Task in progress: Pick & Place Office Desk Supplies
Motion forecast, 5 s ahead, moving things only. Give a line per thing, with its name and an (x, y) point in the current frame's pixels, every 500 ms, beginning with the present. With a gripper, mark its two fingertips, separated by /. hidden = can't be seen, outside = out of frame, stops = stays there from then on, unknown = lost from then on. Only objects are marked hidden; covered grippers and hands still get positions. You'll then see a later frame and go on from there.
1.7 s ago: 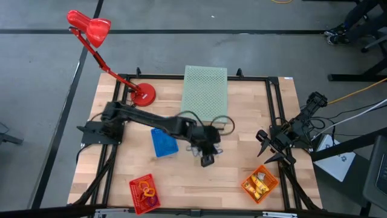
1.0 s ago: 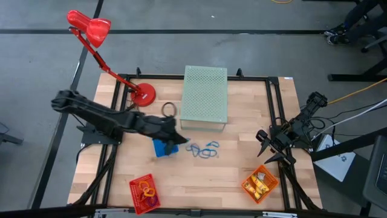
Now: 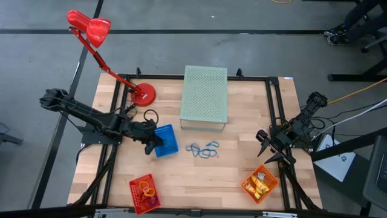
blue loop: (191, 148) (191, 148) (191, 148) hidden hidden hidden hidden hidden hidden hidden (167, 144)
robot's left gripper: (164, 143)/(164, 147) (178, 138)/(179, 144) (188, 138)/(189, 142) (186, 147)/(187, 151) (189, 151)/(190, 157) (192, 152)/(192, 159) (188, 156)/(188, 159) (191, 158)/(191, 158) (187, 151)/(187, 151) (165, 150)/(165, 150) (164, 146)/(164, 148)

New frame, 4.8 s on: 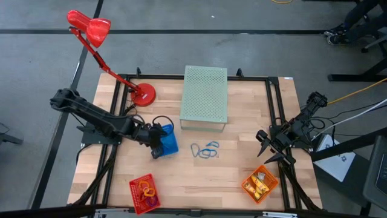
blue loop: (195, 150) (195, 150) (195, 150) (195, 150) hidden hidden hidden hidden hidden (190, 146) (167, 143)
blue loop: (205, 154) (205, 154) (205, 154) (205, 154) hidden hidden (212, 154) stops
robot's left gripper: (163, 147)/(163, 147) (163, 145)/(165, 149) (186, 145)/(187, 152) (201, 153)/(199, 160) (198, 159)/(195, 165) (196, 160)/(194, 164) (195, 161)/(195, 162) (212, 156)/(212, 156) (205, 159)/(205, 159) (184, 152)/(184, 152) (167, 144)/(167, 144)

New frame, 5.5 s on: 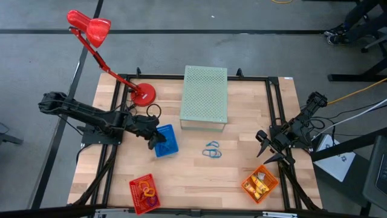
robot's left gripper: (167, 140)/(167, 143) (168, 137)/(169, 141) (175, 134)/(175, 137) (180, 136)/(181, 139) (202, 144)/(203, 150) (220, 153)/(220, 159) (217, 159)/(217, 165) (217, 158)/(217, 162) (216, 162)/(215, 165) (215, 161)/(215, 167) (215, 160)/(215, 161)
robot's right gripper: (263, 164)/(257, 157) (263, 164)/(257, 157) (263, 164)/(257, 157) (262, 161)/(257, 154) (259, 140)/(255, 133) stops

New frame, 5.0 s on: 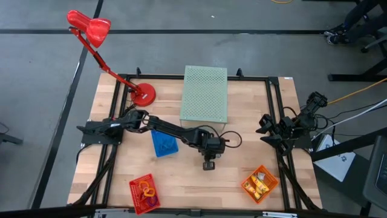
blue loop: hidden (238, 149) (238, 135) (230, 123) (191, 117) (170, 134) (166, 141) stops
robot's left gripper: (215, 160)/(215, 161) (237, 156)/(237, 156) (245, 140)/(245, 140) (233, 132)/(233, 132) (193, 122)/(193, 122) (167, 137)/(167, 137) (163, 141)/(163, 142) (170, 132)/(169, 135) (194, 140)/(194, 146) (212, 158)/(210, 165) (215, 151)/(214, 157)
robot's right gripper: (260, 138)/(256, 132) (261, 138)/(256, 132) (257, 133)/(254, 127) (256, 131)/(253, 125) (254, 126)/(253, 121) (253, 123)/(252, 118) (253, 121)/(253, 117) (253, 121)/(252, 117) (253, 122)/(252, 118) (253, 125)/(252, 120) (253, 127)/(251, 122)

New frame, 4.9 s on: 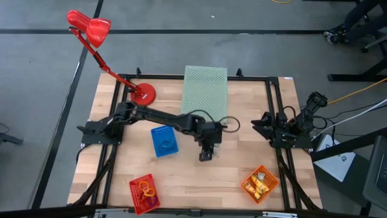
blue loop: (210, 153) (210, 153) (215, 155) (221, 158) (222, 158) (206, 149) (191, 142) (175, 142) (166, 142) stops
robot's left gripper: (214, 152)/(214, 159) (210, 156)/(209, 162) (206, 160)/(206, 166) (205, 165)/(205, 165) (225, 158)/(225, 158) (213, 151)/(213, 151) (187, 150)/(187, 150) (163, 145)/(163, 145) (164, 140)/(164, 140) (163, 136)/(165, 140) (181, 141)/(181, 145)

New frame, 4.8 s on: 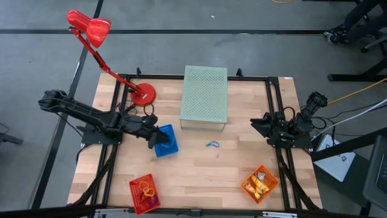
blue loop: (213, 144) (213, 144) (213, 144) (213, 144) hidden hidden (226, 147) (226, 142) (219, 140) (182, 140) (170, 141)
robot's left gripper: (170, 140)/(170, 143) (196, 144)/(197, 149) (212, 144)/(214, 150) (210, 142)/(212, 148) (208, 147)/(211, 152) (210, 148)/(212, 152) (219, 155)/(219, 155) (227, 149)/(227, 149) (218, 147)/(218, 147) (177, 144)/(177, 144) (165, 142)/(165, 142)

